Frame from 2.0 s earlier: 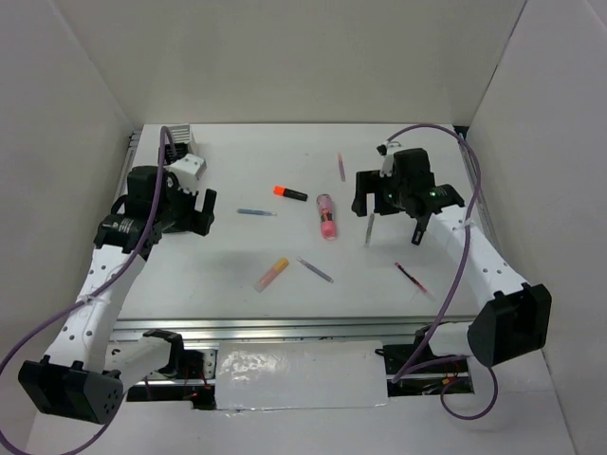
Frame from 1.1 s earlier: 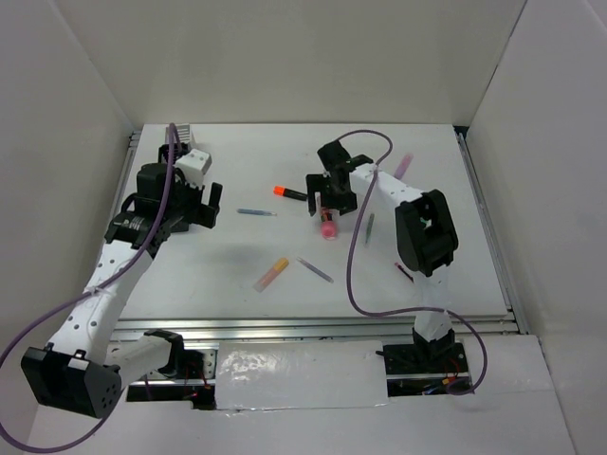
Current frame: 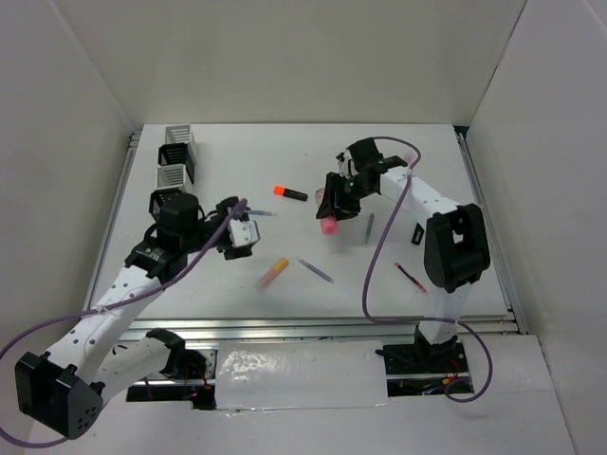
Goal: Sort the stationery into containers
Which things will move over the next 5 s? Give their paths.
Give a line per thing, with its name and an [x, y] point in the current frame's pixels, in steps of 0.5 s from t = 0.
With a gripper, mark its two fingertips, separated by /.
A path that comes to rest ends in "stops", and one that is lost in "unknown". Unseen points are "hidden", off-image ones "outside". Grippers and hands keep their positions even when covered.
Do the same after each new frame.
clear tube with pink cap: [325, 211] [319, 227] [316, 227] [313, 230] [311, 231] [311, 234] [309, 240] [264, 183] [194, 125] [173, 114] [173, 119]
robot's left gripper: [250, 210]/[258, 239] [301, 245]/[296, 260] [317, 245]/[313, 255] [318, 246]/[315, 253] [314, 247]/[312, 250] [314, 251]/[314, 251] [312, 253]/[312, 253] [259, 150]/[259, 150] [181, 98]/[181, 98] [163, 97]/[163, 97] [166, 103]/[166, 103]
robot's right gripper: [318, 218]/[329, 221] [309, 231]/[320, 238] [307, 230]/[317, 239] [303, 232]/[313, 242] [302, 233]/[312, 243] [295, 231]/[314, 249] [323, 201]/[341, 221] [377, 158]/[393, 177] [367, 164]/[385, 179] stops

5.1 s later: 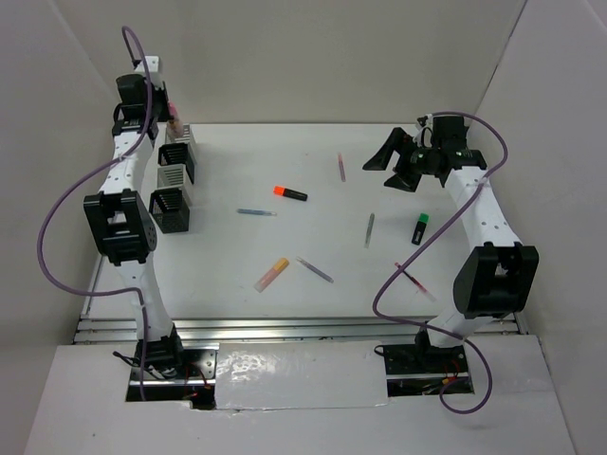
clear tube with pink cap: [174, 120] [175, 129] [176, 138] [175, 140] [174, 140] [174, 138] hidden [174, 138] stops
robot's left gripper: [166, 104]/[166, 104] [170, 113]/[170, 113] [174, 123]/[174, 123] [173, 127]/[176, 127] [170, 122]/[178, 122] [143, 74]/[167, 78] [190, 167]/[206, 173] [203, 198]/[217, 206] [202, 210]/[215, 221] [199, 218]/[214, 231] [195, 217]/[211, 230]
robot's right gripper: [365, 167]/[384, 182] [364, 168]/[384, 184] [364, 170]/[383, 186] [364, 171]/[383, 186] [364, 172]/[383, 187] [350, 181]/[373, 187] [307, 201]/[329, 188] [285, 218]/[297, 205] [288, 270]/[290, 245] [282, 273]/[281, 251] [277, 278]/[273, 257]

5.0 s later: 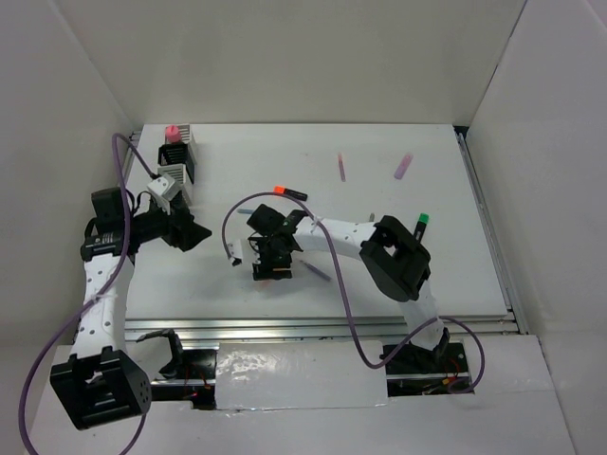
pale orange highlighter: [271, 274] [270, 265] [275, 252] [279, 247] [279, 249] [280, 249] [281, 250] [281, 250] hidden [196, 157] [155, 126]
robot's left gripper: [194, 217]/[211, 230] [188, 212]/[206, 226] [217, 215]/[228, 242] [280, 247]/[271, 271] [295, 259]/[283, 278] [293, 259]/[283, 275] [291, 259]/[285, 267] [291, 264]/[288, 270] [287, 255]/[286, 262] [171, 141]/[177, 141] [144, 112]/[150, 111]
robot's right gripper: [277, 278]/[273, 257] [279, 272]/[279, 266] [278, 249]/[282, 247] [278, 259]/[283, 260] [280, 256]/[286, 257] [280, 255]/[286, 257] [279, 257]/[285, 258] [276, 253]/[291, 258] [334, 184]/[351, 197] [385, 158]/[404, 168] [383, 162]/[403, 170]

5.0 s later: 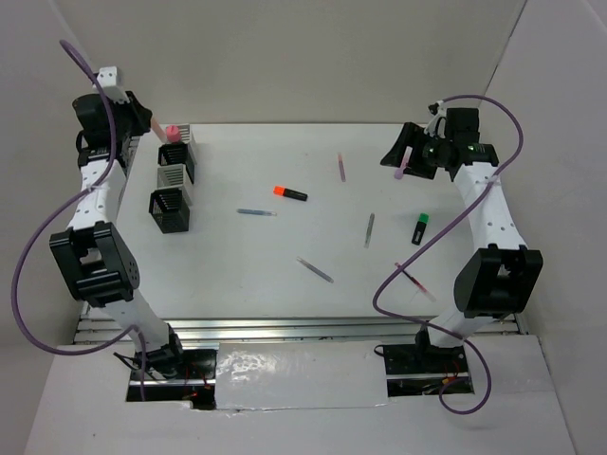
pale orange highlighter: [155, 126] [167, 139] [174, 149] [177, 154] [179, 159] [180, 161] [180, 161] [180, 161] [180, 161] [180, 161] hidden
pale purple highlighter: [403, 166] [403, 166] [403, 166] [403, 166] [403, 166] [403, 166] [403, 166] [403, 166] [408, 167] [407, 174] [374, 186]
robot's left gripper: [144, 112]/[150, 111] [165, 127]/[171, 128] [168, 138]/[174, 138] [164, 141]/[177, 141] [158, 122]/[176, 123] [166, 111]/[191, 117] [170, 126]/[194, 131] [170, 127]/[194, 132] [168, 128]/[193, 133] [169, 135]/[193, 140] [194, 161]/[212, 174]
robot's right gripper: [383, 162]/[403, 170] [385, 161]/[406, 169] [385, 161]/[406, 169] [385, 161]/[406, 169] [397, 154]/[418, 164] [401, 149]/[418, 158] [398, 157]/[412, 165] [394, 151]/[414, 155] [403, 172]/[420, 174] [408, 175]/[414, 176] [367, 197]/[372, 197]

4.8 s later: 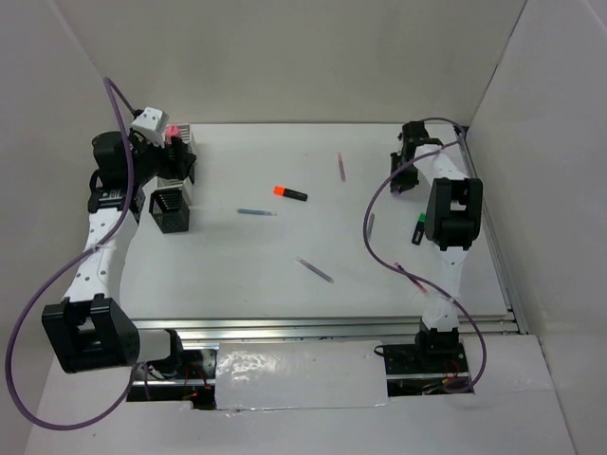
pale purple highlighter: [396, 183] [344, 190] [320, 225] [306, 251] [304, 250] [302, 247] [302, 244] stops
robot's left gripper: [173, 148]/[196, 155] [234, 194]/[241, 212] [266, 234]/[263, 250] [297, 264]/[288, 276] [312, 261]/[302, 273] [314, 260]/[305, 272] [314, 255]/[308, 264] [316, 251]/[311, 260] [314, 250]/[312, 253] [307, 254]/[307, 254] [302, 246]/[296, 261]
robot's right gripper: [392, 190]/[399, 191] [346, 199]/[351, 199] [324, 233]/[328, 234] [310, 256]/[315, 258] [303, 256]/[308, 258] [302, 253]/[308, 255] [302, 250]/[308, 252] stops

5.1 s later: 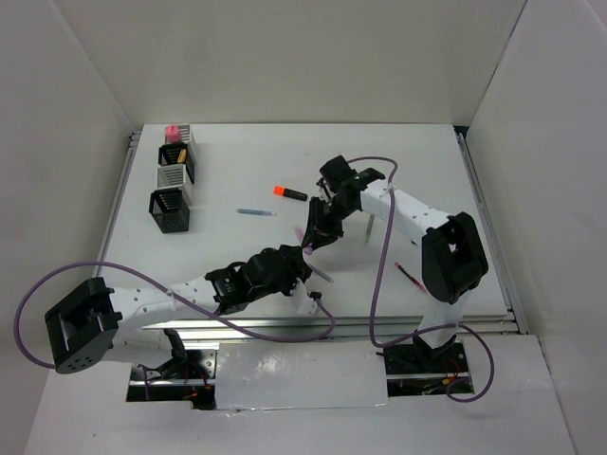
pale purple highlighter: [303, 240] [307, 236] [309, 235] [308, 237] [309, 236] [308, 233] [305, 229] [302, 224] hidden [172, 133] [170, 141]
robot's left gripper: [301, 248]/[296, 260] [306, 253]/[300, 264] [313, 250]/[309, 260] [320, 249]/[315, 259] [319, 244]/[314, 252] [318, 242]/[315, 246] [315, 244]/[312, 249] [311, 241]/[309, 247] [243, 147]/[250, 153] [154, 117]/[161, 118] [161, 127]/[167, 128]
robot's right gripper: [304, 247]/[310, 249] [308, 241]/[314, 243] [308, 241]/[315, 243] [307, 243]/[313, 245] [308, 244]/[314, 246] [309, 240]/[315, 243] [303, 239]/[322, 244] [322, 203]/[341, 209] [366, 159]/[382, 166] [362, 170]/[378, 175] [360, 173]/[376, 178]

